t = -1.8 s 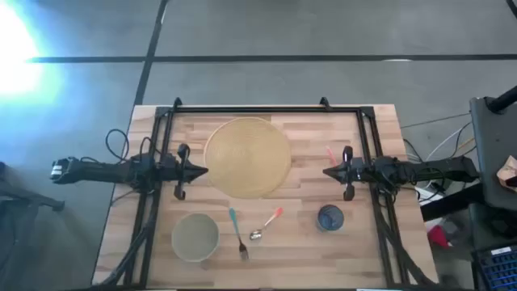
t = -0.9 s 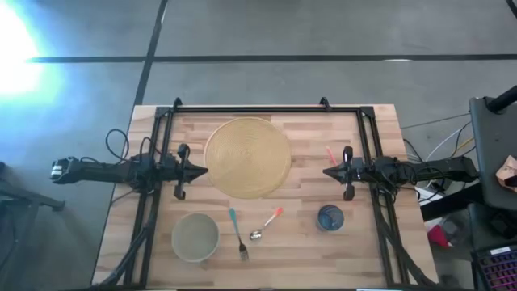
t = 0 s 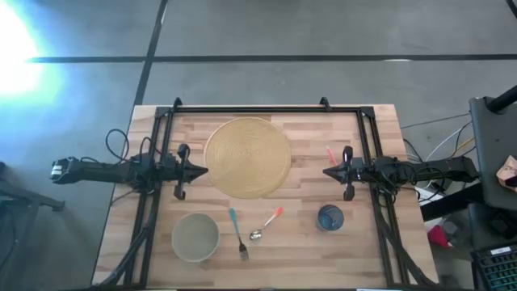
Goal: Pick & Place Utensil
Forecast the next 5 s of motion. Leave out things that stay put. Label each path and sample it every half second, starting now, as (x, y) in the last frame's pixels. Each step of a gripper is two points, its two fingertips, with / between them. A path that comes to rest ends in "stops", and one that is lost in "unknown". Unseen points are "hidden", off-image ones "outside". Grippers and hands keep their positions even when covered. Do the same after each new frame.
robot's left gripper: (210, 173)/(210, 173) (210, 173)/(210, 173) (210, 173)/(210, 173) (210, 173)/(210, 173) (210, 173)/(210, 173) (210, 173)/(210, 173) (211, 171)/(211, 175) (210, 163)/(209, 173) (200, 164)/(200, 174) (196, 178)/(197, 186) (198, 193)/(198, 202)

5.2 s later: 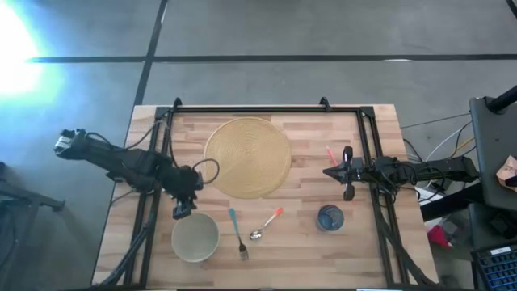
grey bowl: (195, 238) (195, 238) (195, 238) (195, 238) (195, 238) (199, 238) (216, 217) (233, 178) (242, 151) (243, 154) (244, 157)
robot's left gripper: (196, 200)/(196, 209) (193, 209)/(194, 219) (195, 210)/(196, 220) (195, 211)/(196, 220) (195, 216)/(195, 218) (195, 218)/(195, 219) (208, 198)/(208, 198) (223, 160)/(223, 160) (226, 126)/(227, 126) (232, 136)/(232, 136) (231, 146)/(231, 147)

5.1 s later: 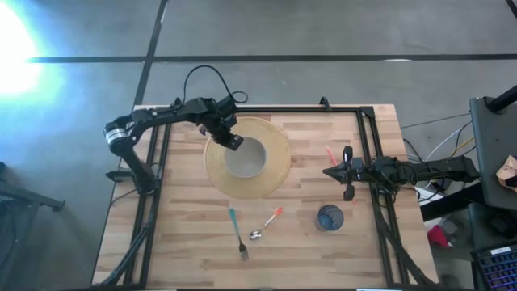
robot's left gripper: (231, 147)/(231, 147) (227, 146)/(228, 146) (226, 147)/(227, 147) (226, 147)/(227, 148) (225, 146)/(228, 148) (224, 144)/(229, 148) (226, 135)/(231, 139) (231, 121)/(235, 126) (242, 141)/(243, 148) (242, 172)/(240, 181) (238, 190)/(235, 198)
robot's right gripper: (322, 171)/(322, 171) (322, 171)/(322, 171) (322, 171)/(322, 171) (322, 171)/(322, 171) (322, 171)/(322, 171) (322, 171)/(322, 171) (322, 171)/(322, 171) (322, 171)/(322, 171) (323, 171)/(323, 171) (332, 160)/(332, 160) (339, 154)/(338, 150)

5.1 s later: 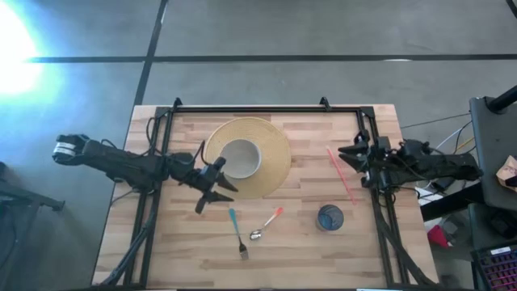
blue translucent cup: (330, 218) (330, 218) (330, 218) (330, 218) (330, 218) (330, 218) (330, 218) (330, 219) (323, 213) (309, 185) (296, 145)
robot's right gripper: (338, 155)/(338, 150) (333, 170)/(333, 164) (330, 192)/(329, 185) (334, 204)/(334, 197) (333, 205)/(334, 198) (331, 208)/(331, 201) (330, 208)/(331, 203) (331, 207)/(331, 207) (329, 207)/(329, 207) (307, 177)/(307, 177) (298, 137)/(298, 137)

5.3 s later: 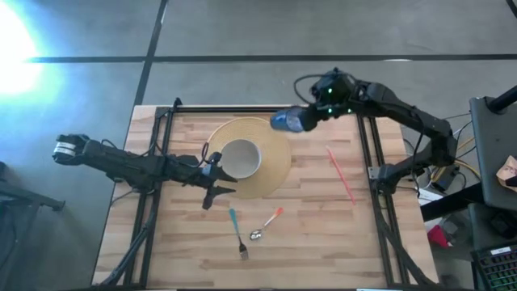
blue translucent cup: (288, 120) (286, 101) (284, 113) (279, 127) (278, 137) stops
robot's right gripper: (302, 114)/(302, 114) (302, 93)/(302, 93) (293, 108)/(293, 108) (287, 121)/(287, 121) (284, 129)/(284, 129) (281, 132)/(282, 131) (283, 130)/(283, 129) (282, 131)/(284, 129) (281, 130)/(285, 125) (282, 124)/(286, 118) (288, 120)/(292, 114)

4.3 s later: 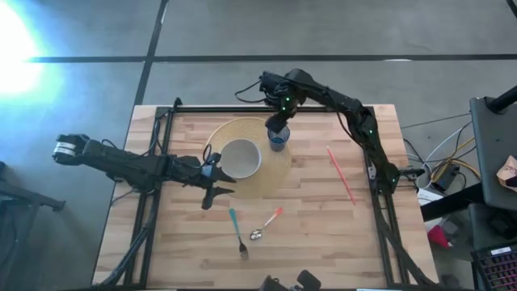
robot's left gripper: (236, 183)/(234, 191) (235, 183)/(234, 191) (235, 183)/(235, 191) (234, 176)/(235, 183) (222, 179)/(226, 183) (223, 204)/(229, 206) (232, 219)/(239, 222) (255, 221)/(261, 227) (260, 214)/(264, 221) (262, 214)/(265, 221) (264, 214)/(268, 221)
robot's right gripper: (280, 126)/(285, 121) (284, 121)/(289, 115) (302, 126)/(306, 120) (315, 139)/(318, 134) (318, 147)/(321, 142) (318, 152)/(319, 148) (314, 153)/(315, 150) stops

